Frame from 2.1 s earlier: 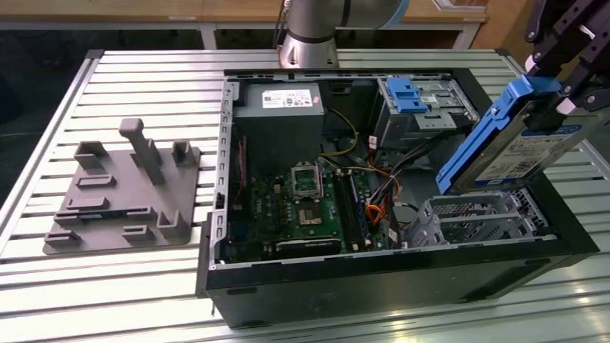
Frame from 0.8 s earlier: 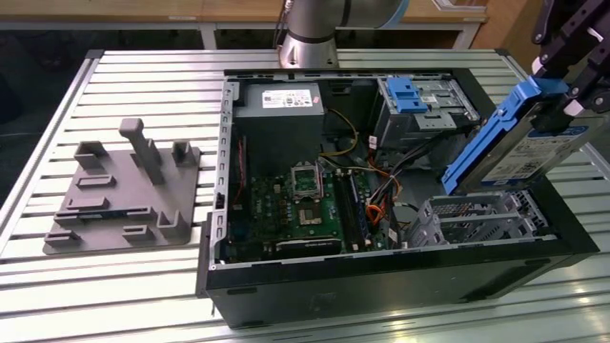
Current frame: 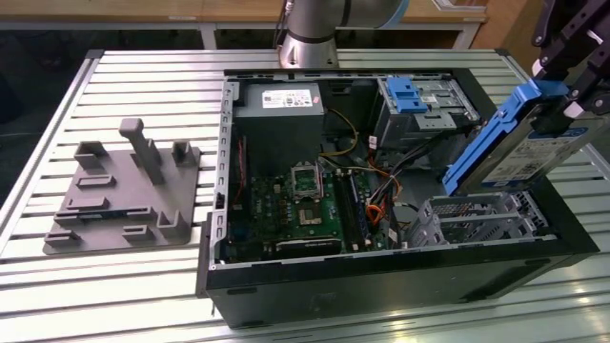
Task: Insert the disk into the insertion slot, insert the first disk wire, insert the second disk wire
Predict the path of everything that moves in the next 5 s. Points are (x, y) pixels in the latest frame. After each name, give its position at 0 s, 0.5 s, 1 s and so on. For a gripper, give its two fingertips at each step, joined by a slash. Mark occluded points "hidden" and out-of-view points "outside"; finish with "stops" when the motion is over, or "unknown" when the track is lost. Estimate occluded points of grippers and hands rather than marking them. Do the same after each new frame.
hard disk in blue caddy: (530, 140) (529, 141) (528, 143) (526, 145) (525, 147) (523, 149) (522, 150) (521, 151) stops
gripper: (526, 103)/(542, 124) (525, 105)/(541, 126) (524, 106)/(539, 128) (522, 109)/(537, 130) (520, 111)/(536, 132) (519, 112)/(534, 134) (518, 114)/(533, 135) (517, 116)/(531, 137) (516, 118)/(530, 139) stops

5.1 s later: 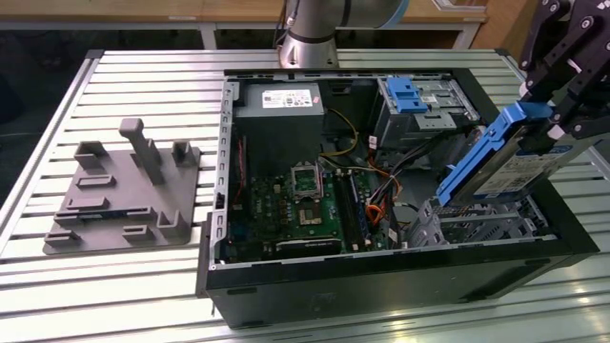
hard disk in blue caddy: (518, 155) (516, 157) (515, 158) (514, 160) (514, 161) (512, 163) (511, 164) (510, 166) (509, 168) (507, 170) (506, 172)
gripper: (514, 122)/(529, 143) (513, 124)/(527, 145) (512, 126)/(526, 147) (511, 127)/(525, 148) (511, 129)/(525, 150) (509, 131)/(523, 152) (508, 132)/(522, 154) (507, 134)/(521, 156) (505, 137)/(519, 158) (503, 139)/(517, 161) (501, 142)/(514, 164)

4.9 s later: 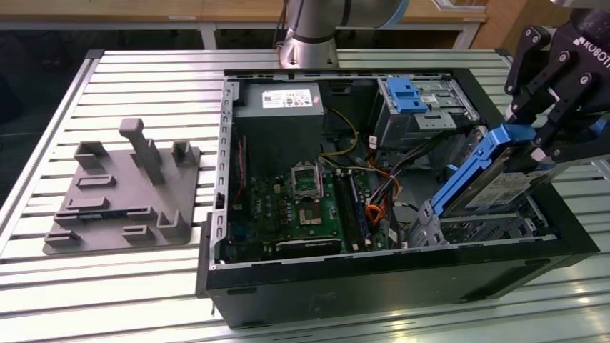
hard disk in blue caddy: (506, 171) (504, 174) (502, 177) (499, 179) (491, 188) (474, 204) (464, 218) (458, 226) stops
gripper: (502, 142)/(515, 163) (499, 145)/(512, 166) (497, 149)/(509, 170) (494, 152)/(506, 173) (492, 156)/(504, 177) (489, 153)/(506, 183) (487, 147)/(510, 187) stops

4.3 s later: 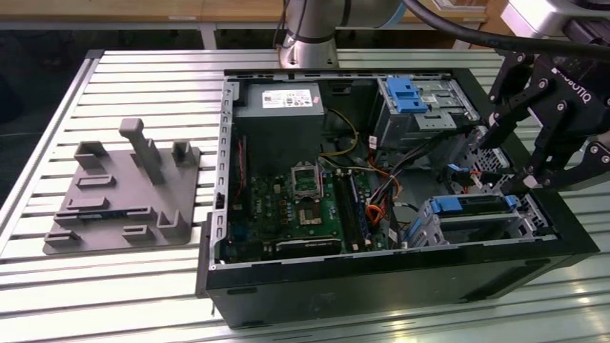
gripper: (487, 147)/(510, 187) (487, 148)/(510, 188) (489, 153)/(514, 192) (494, 160)/(522, 198) (507, 160)/(536, 197) (513, 156)/(542, 192) (505, 146)/(532, 178) (505, 147)/(531, 179) (501, 151)/(519, 175) (495, 154)/(508, 171) (493, 157)/(504, 174)

